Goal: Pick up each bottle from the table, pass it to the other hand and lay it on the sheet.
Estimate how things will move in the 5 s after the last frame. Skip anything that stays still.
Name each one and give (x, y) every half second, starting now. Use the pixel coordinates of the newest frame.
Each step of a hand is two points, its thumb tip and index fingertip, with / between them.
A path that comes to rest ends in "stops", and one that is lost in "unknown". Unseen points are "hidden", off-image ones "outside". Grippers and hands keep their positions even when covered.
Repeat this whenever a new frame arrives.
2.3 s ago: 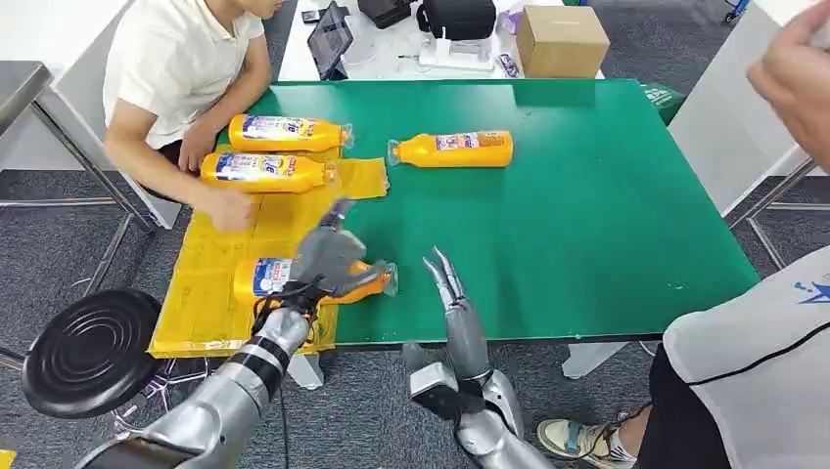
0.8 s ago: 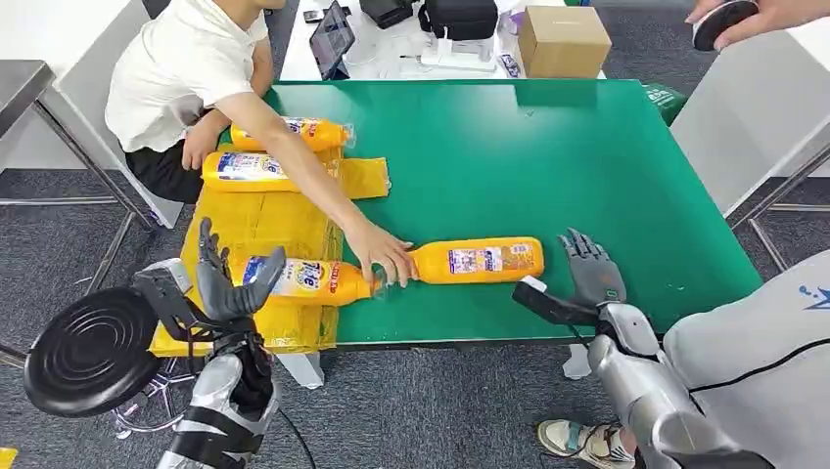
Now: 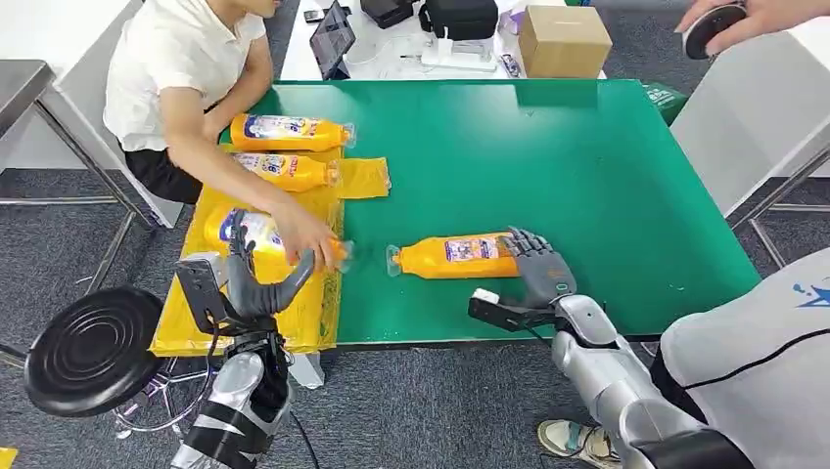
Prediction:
orange detergent bottle: (460, 257) (459, 254) (455, 253) (458, 257) (458, 257) (462, 258) (466, 260) (439, 245) (410, 238) (373, 249) (345, 265)
orange detergent bottle: (274, 240) (252, 203) stops
left robot hand: (310, 253)/(239, 212) (328, 257)/(261, 211) (338, 255)/(274, 207) (340, 255)/(274, 207) (341, 255)/(276, 205) (349, 253)/(287, 202) (354, 254)/(294, 202) (353, 261)/(300, 215) (363, 287)/(322, 237) (382, 310)/(337, 252) (386, 309)/(333, 261)
right robot hand: (503, 288)/(503, 238) (498, 281)/(503, 232) (490, 279)/(498, 228) (476, 276)/(486, 222) (469, 279)/(476, 222) (472, 284)/(488, 231) (476, 285)/(491, 239) (459, 287)/(469, 237) (419, 288)/(437, 235) (392, 306)/(403, 243) (376, 328)/(376, 257)
seated person's left hand (as seen in image): (338, 241)/(332, 267) (313, 193)/(310, 224) (290, 150)/(300, 172) (207, 61)/(211, 71) (207, 69)/(219, 75) (227, 80)/(240, 85) (229, 84)/(242, 91) (213, 77)/(226, 83) (209, 72)/(223, 76) (221, 86)/(235, 90) (220, 87)/(233, 92)
seated person's right hand (as seen in image): (218, 135)/(205, 154) (215, 139)/(202, 154) (214, 148)/(198, 168) stops
standing person's hand: (708, 51)/(677, 30) (691, 60)/(659, 35) (718, 48)/(686, 19) (711, 52)/(677, 29) (661, 88)/(639, 70) (659, 96)/(643, 71) (744, 39)/(705, 44) (807, 29)/(781, 26) outside outside outside

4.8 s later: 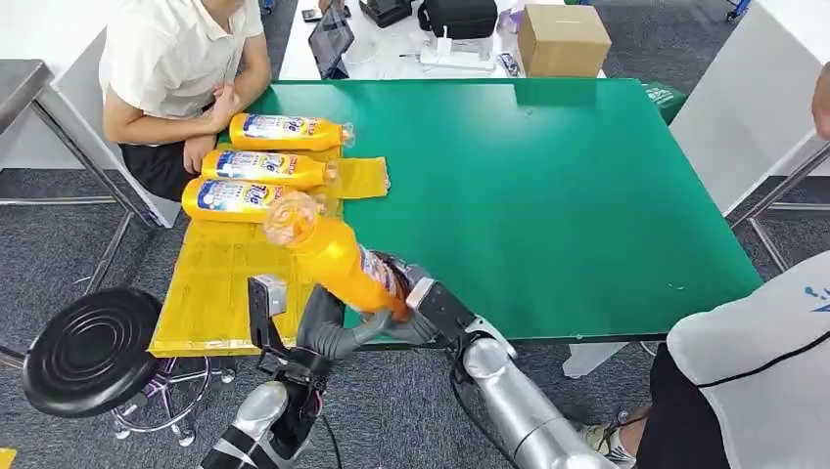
orange detergent bottle: (344, 263) (348, 268) (349, 271) (350, 275) (349, 280) (348, 285) (288, 277) (252, 266) (272, 263) (286, 278) (290, 274)
left robot hand: (388, 314)/(336, 262) (383, 303)/(328, 260) (373, 299)/(320, 261) (364, 294)/(313, 262) (364, 302)/(313, 266) (363, 309)/(313, 271) (313, 292)/(253, 265) (283, 273)/(231, 248) (303, 269)/(284, 231) (325, 290)/(313, 250) (336, 277)/(322, 237)
right robot hand: (380, 326)/(376, 254) (370, 330)/(376, 260) (368, 328)/(380, 264) (367, 326)/(384, 267) (362, 334)/(379, 268) (356, 342)/(374, 269) (441, 325)/(456, 254) (526, 299)/(542, 244) (559, 277)/(580, 247) (530, 281)/(545, 251) (517, 285)/(534, 255)
seated person's left hand (as seen in image): (220, 87)/(233, 92) (220, 87)/(233, 92) (225, 81)/(241, 82) (230, 75)/(248, 71) (244, 75)/(260, 76) (259, 75)/(272, 81) (263, 74)/(276, 80) (263, 73)/(276, 79) (263, 73)/(275, 80) (264, 73)/(277, 81) (276, 72)/(289, 80)
standing person's hand: outside outside outside outside outside outside outside (676, 60)/(652, 80) (635, 105)/(614, 122) (628, 133)/(609, 151) (657, 94)/(638, 119)
background person's hand: (344, 6)/(336, 17) (351, 13)/(349, 29) (349, 9)/(346, 21) (346, 5)/(342, 14) (348, 6)/(344, 16) (350, 8)/(346, 18) (352, 7)/(348, 17) (351, 6)/(346, 16) (349, 7)/(344, 18) (359, 16)/(354, 31) (363, 16)/(355, 30)

